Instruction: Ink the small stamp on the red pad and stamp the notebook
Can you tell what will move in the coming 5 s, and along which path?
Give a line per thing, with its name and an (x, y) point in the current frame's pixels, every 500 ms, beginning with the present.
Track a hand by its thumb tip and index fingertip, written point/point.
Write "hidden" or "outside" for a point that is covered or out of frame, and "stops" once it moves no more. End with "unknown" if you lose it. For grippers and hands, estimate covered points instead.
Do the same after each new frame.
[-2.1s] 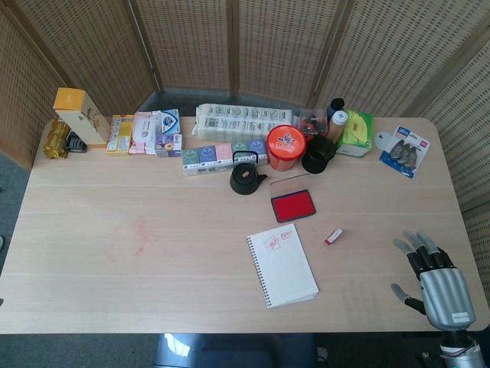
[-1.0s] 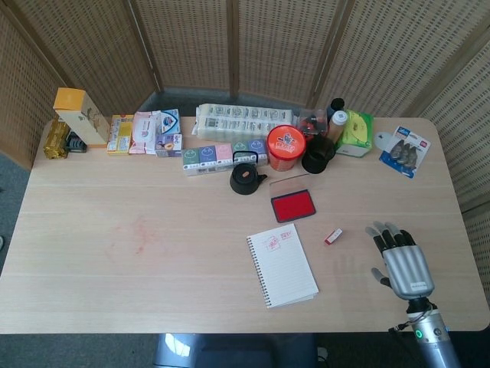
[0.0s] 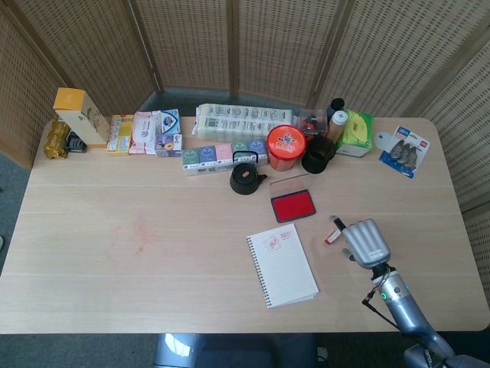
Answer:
small red and white stamp: (333, 236) (333, 236) (333, 236) (333, 236) (330, 234) (318, 235) (302, 236) hidden hidden hidden hidden
right robot hand: (345, 251)/(332, 218) (339, 246)/(328, 220) (338, 242)/(329, 223) (336, 240)/(330, 227) (333, 239)/(329, 228) (324, 240)/(320, 230) (309, 242)/(305, 232) (290, 228)/(284, 218) (286, 216)/(281, 207) stops

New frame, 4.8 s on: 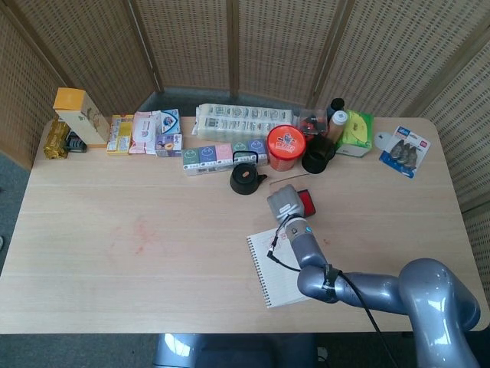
small red and white stamp: hidden hidden hidden hidden hidden hidden hidden hidden (283, 242) (274, 263) (279, 264)
right robot hand: (284, 214)/(279, 205) (283, 212)/(279, 203) (283, 210)/(279, 201) (282, 209)/(278, 200) (280, 209)/(276, 199) (279, 209)/(275, 199) (280, 209)/(276, 199) (279, 219)/(274, 209) (283, 241)/(277, 231) (274, 262)/(269, 252) (279, 263)/(273, 253)

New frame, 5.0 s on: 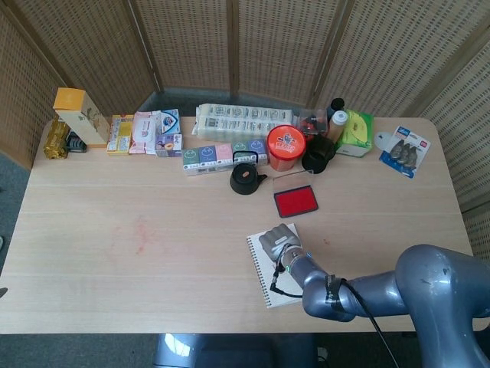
small red and white stamp: (279, 264) (275, 265) (273, 263) (275, 262) (282, 262) (301, 244) (323, 228) (335, 228) (336, 230) stops
right robot hand: (279, 263)/(273, 253) (275, 263)/(269, 254) (274, 262)/(268, 253) (276, 261)/(271, 252) (283, 262)/(277, 252) (303, 244)/(296, 233) (325, 230)/(318, 219) (337, 229)/(333, 219) (338, 231)/(334, 222) stops

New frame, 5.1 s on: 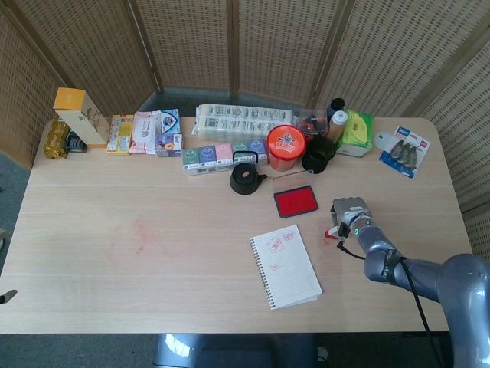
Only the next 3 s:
small red and white stamp: (334, 232) (334, 235) (331, 237) (329, 240) stops
right robot hand: (341, 232)/(335, 222) (341, 232)/(335, 222) (338, 236)/(331, 223) (337, 239)/(329, 227) (336, 242)/(328, 228) (345, 244)/(334, 227) (354, 248)/(343, 212)

